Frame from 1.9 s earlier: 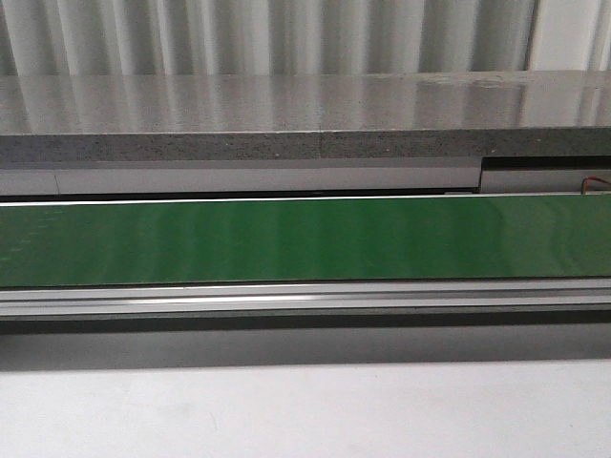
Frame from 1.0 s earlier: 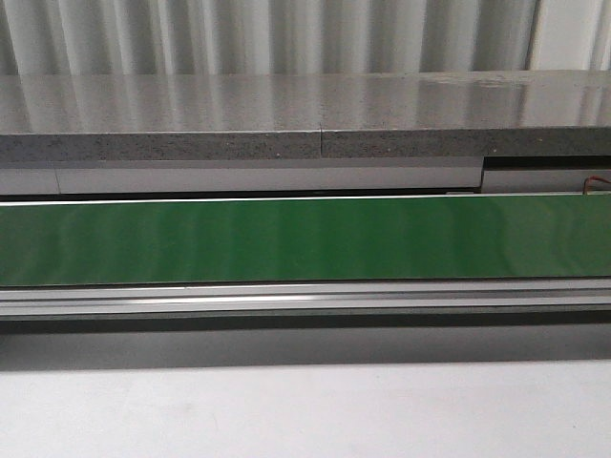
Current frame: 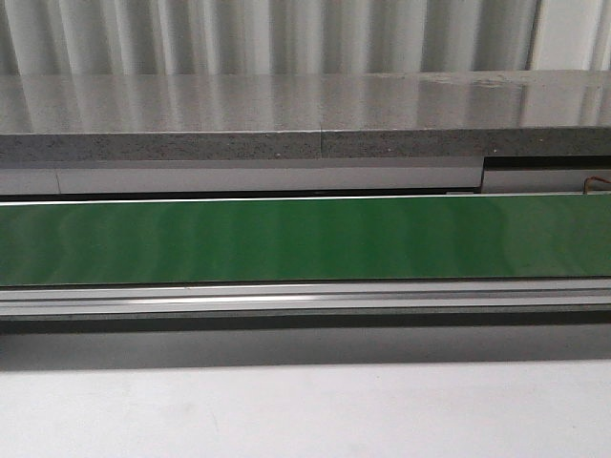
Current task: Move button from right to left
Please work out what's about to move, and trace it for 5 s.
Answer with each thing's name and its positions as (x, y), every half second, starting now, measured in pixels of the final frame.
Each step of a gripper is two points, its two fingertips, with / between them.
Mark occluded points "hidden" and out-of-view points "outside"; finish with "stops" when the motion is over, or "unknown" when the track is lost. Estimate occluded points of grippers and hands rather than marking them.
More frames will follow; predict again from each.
yellow push button with blue base: hidden hidden hidden hidden hidden hidden hidden hidden hidden (609, 201) (595, 205)

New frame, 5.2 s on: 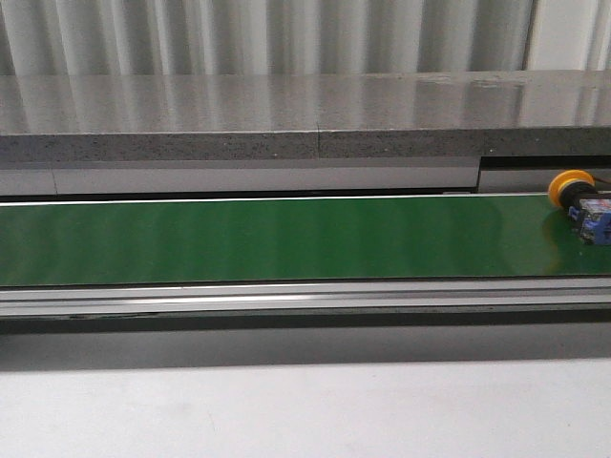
yellow push button with blue base: (586, 208) (556, 209) (523, 210) (488, 210) (452, 211) (416, 211) (382, 212) (347, 213) (313, 214) (278, 215) (242, 215)

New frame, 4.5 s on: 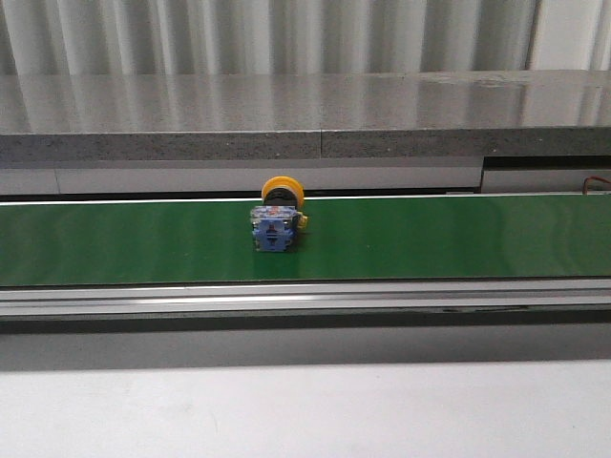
yellow push button with blue base: (278, 215) (242, 215) (207, 216) (172, 204) (138, 183) (103, 162) hidden hidden hidden hidden hidden
robot's left gripper: outside outside (69, 143)/(153, 142) (134, 209)/(208, 214) (138, 257)/(198, 263) (112, 211)/(147, 216) outside outside outside outside outside

